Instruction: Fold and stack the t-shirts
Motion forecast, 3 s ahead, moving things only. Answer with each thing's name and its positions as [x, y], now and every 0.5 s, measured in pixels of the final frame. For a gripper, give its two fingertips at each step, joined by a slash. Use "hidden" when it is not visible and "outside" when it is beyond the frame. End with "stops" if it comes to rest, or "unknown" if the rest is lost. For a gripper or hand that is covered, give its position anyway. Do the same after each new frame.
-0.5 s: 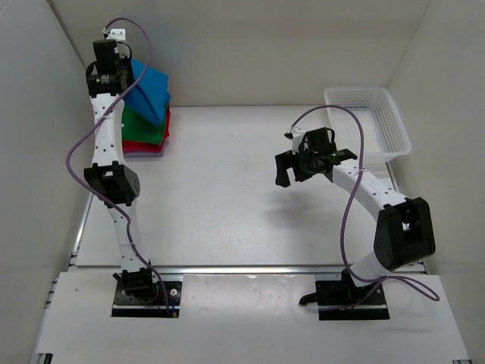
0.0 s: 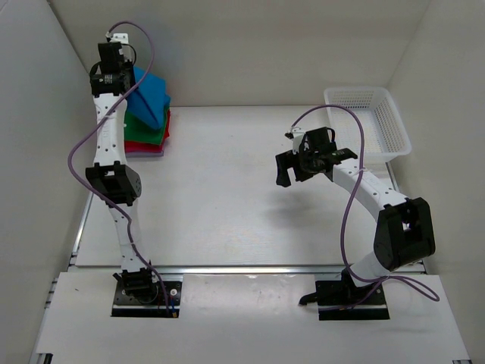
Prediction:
blue t-shirt: [143, 96] [142, 103] [141, 110] [141, 113] stops
robot's left gripper: [125, 82]/[127, 82] [130, 98]/[132, 98] [117, 108]/[119, 107] [106, 121]/[117, 120] [101, 127]/[126, 124] [111, 146]/[142, 145] [125, 178]/[156, 177]
robot's right gripper: [277, 182]/[295, 174] [277, 182]/[295, 173] [277, 182]/[295, 173] [275, 179]/[293, 171] [276, 179]/[294, 170] [290, 170]/[313, 165] [296, 182]/[319, 176]

